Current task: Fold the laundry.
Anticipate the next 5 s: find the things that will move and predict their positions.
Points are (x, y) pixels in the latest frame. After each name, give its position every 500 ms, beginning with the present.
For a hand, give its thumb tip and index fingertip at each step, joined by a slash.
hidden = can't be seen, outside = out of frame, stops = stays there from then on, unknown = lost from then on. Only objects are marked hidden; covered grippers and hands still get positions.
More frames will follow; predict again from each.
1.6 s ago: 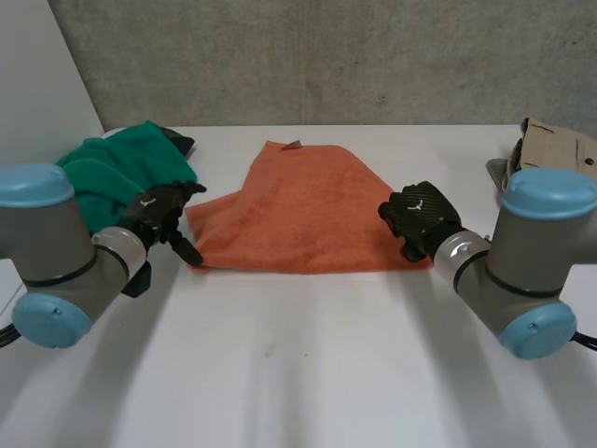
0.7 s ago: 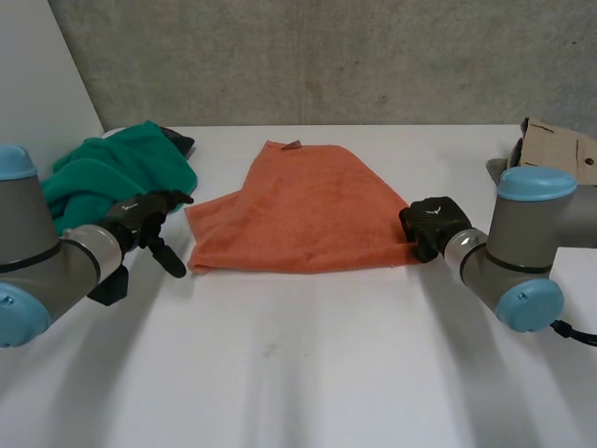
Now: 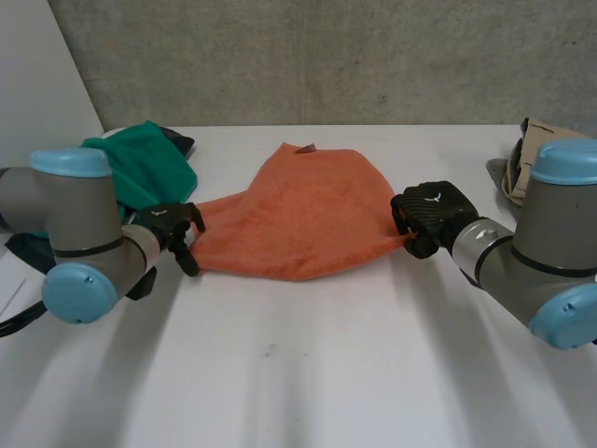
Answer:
orange towel: (301, 217) (314, 242) (307, 262) (282, 262) (281, 240) (289, 215) (287, 217) (284, 221) (291, 218) stops
left black-gloved robot hand: (193, 272)/(201, 228) (194, 235)/(200, 203) (196, 188)/(206, 162) (199, 150)/(215, 121) (198, 170)/(214, 141) (202, 227)/(215, 206) (180, 259)/(207, 195) (202, 269)/(226, 213) (200, 247)/(210, 229) (190, 205)/(200, 187) (185, 223)/(195, 196)
right black-gloved robot hand: (411, 247)/(403, 232) (389, 328)/(375, 311) (373, 330)/(349, 289) (360, 231)/(336, 178) (359, 198)/(349, 178) (390, 227)/(380, 205) (403, 246)/(394, 223) (389, 230)/(378, 204) (409, 233)/(399, 210) (401, 226)/(391, 201) (398, 212)/(388, 187)

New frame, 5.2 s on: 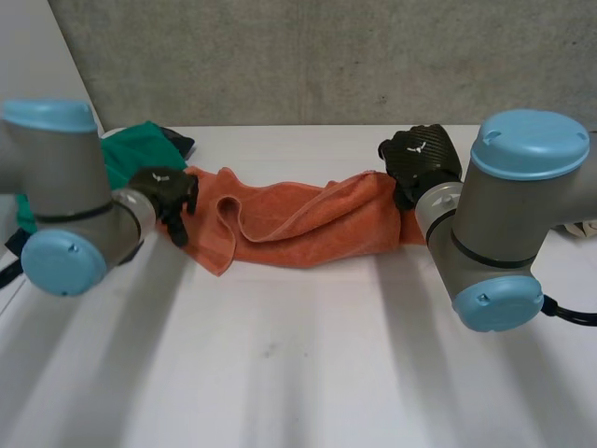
orange towel: (294, 222) (300, 222) (311, 215) (318, 196) (312, 162) (301, 165) (283, 215) (289, 215) (299, 216) (305, 218) (313, 172)
left black-gloved robot hand: (181, 242)/(191, 209) (190, 243)/(202, 221) (172, 217)/(185, 203) (148, 156)/(160, 146) (154, 120)/(165, 112) (138, 168)/(154, 147) (144, 265)/(171, 222) (148, 268)/(176, 229) (145, 231)/(164, 201) (138, 204)/(152, 180) (92, 130)/(101, 96)
right black-gloved robot hand: (400, 203)/(391, 177) (408, 207)/(399, 183) (436, 193)/(425, 169) (460, 142)/(448, 117) (439, 110)/(429, 84) (422, 175)/(411, 149) (409, 252)/(398, 229) (424, 253)/(413, 217) (454, 270)/(440, 205) (444, 284)/(443, 233) outside

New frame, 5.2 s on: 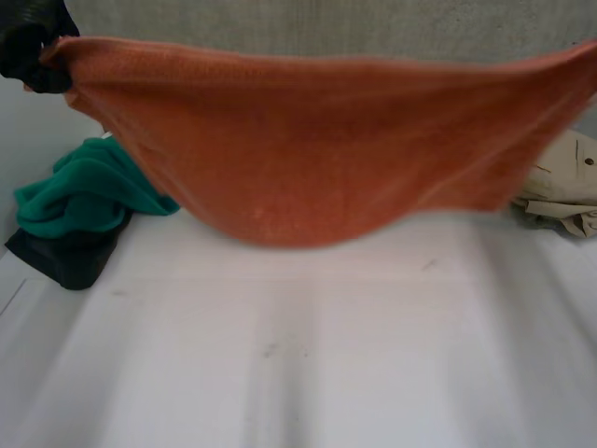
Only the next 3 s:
orange towel: (317, 140) (316, 170) (315, 199) (314, 229) (323, 260) (317, 98) (315, 124)
left black-gloved robot hand: (63, 85)/(71, 45) (86, 145)/(96, 112) (108, 204)/(121, 179) (131, 264)/(146, 246) (133, 253)/(153, 228) (53, 95)/(68, 82) (95, 137)/(105, 126)
right black-gloved robot hand: outside outside outside (534, 232)/(521, 217) (519, 249)/(503, 228) outside (504, 217)/(496, 200)

